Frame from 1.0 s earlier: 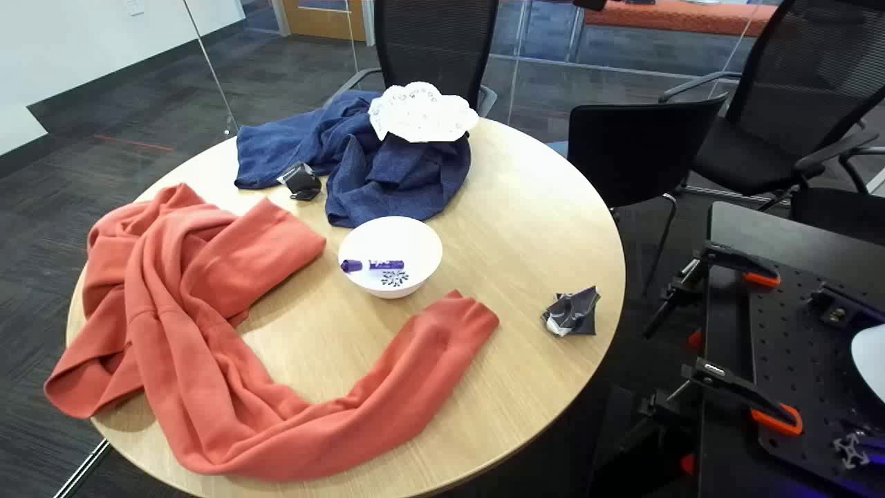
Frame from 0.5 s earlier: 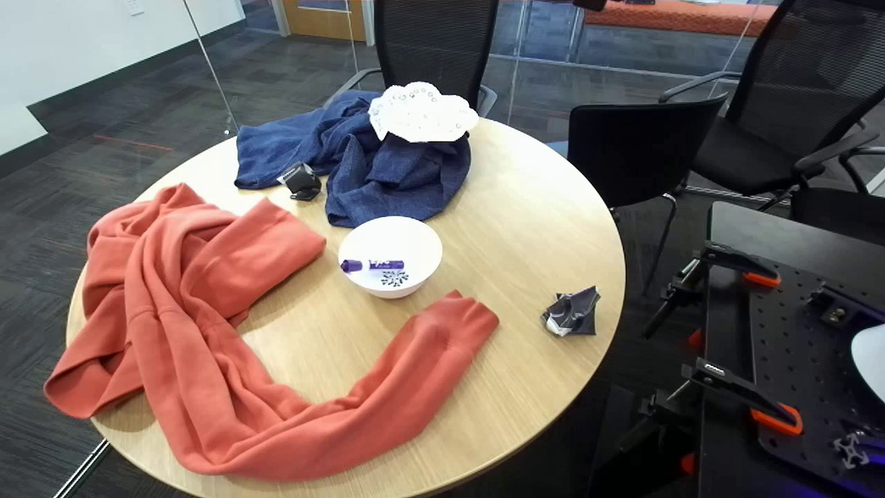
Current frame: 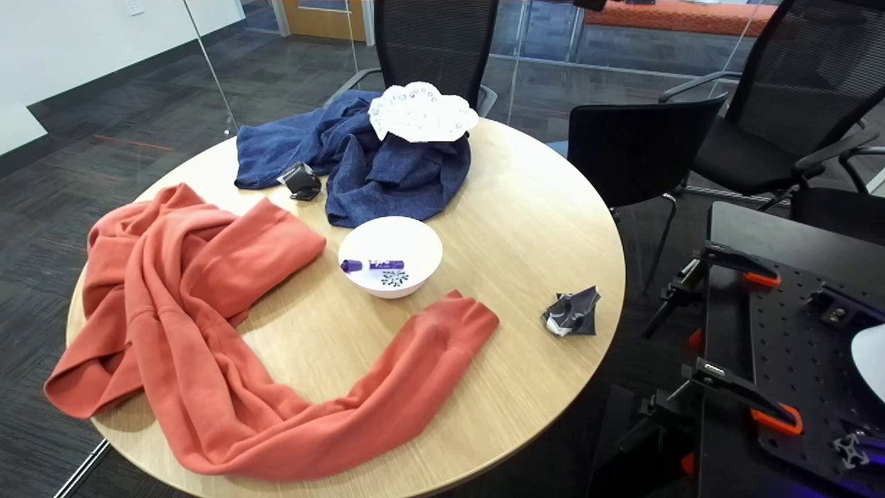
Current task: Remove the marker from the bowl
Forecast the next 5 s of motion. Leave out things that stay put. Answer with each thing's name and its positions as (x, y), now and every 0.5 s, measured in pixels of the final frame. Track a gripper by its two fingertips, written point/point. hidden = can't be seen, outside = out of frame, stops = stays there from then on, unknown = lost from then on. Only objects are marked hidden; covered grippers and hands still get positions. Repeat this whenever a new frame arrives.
gripper: outside/(584, 6) outside/(584, 6) (538, 35)/(527, 60) (483, 72)/(485, 110) (475, 89)/(479, 128) (440, 99)/(449, 140) (397, 143)/(420, 186) (396, 176)/(421, 216) (397, 189)/(425, 229) (385, 206)/(412, 244) (381, 220)/(404, 252)

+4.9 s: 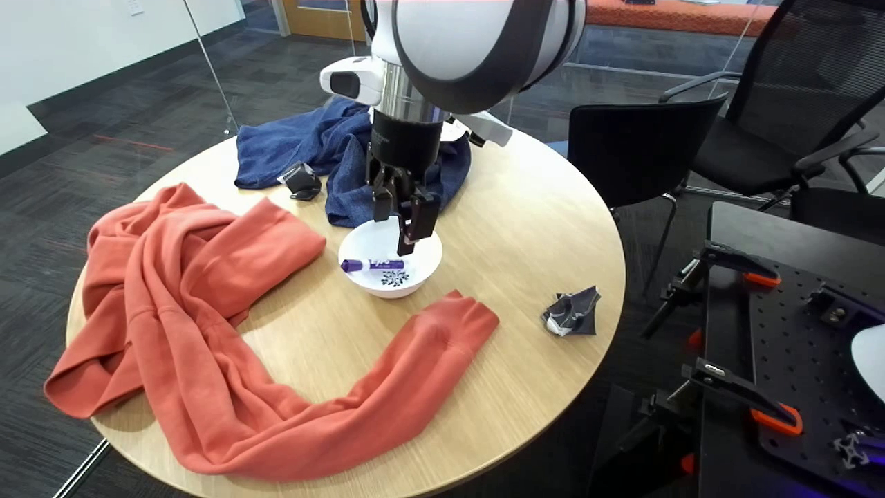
purple and white marker: (378, 264) (378, 264) (378, 264) (377, 264) (375, 261) (375, 225) (407, 169) (466, 153) (497, 194) (500, 234) (499, 250)
gripper: (382, 220)/(405, 251) (377, 230)/(400, 260) (374, 241)/(396, 269) (375, 256)/(389, 275) (377, 260)/(382, 268) (378, 224)/(382, 232) (411, 168)/(414, 178) (469, 153)/(468, 161) (508, 189)/(502, 195) (504, 242)/(496, 246) (504, 251)/(494, 254)

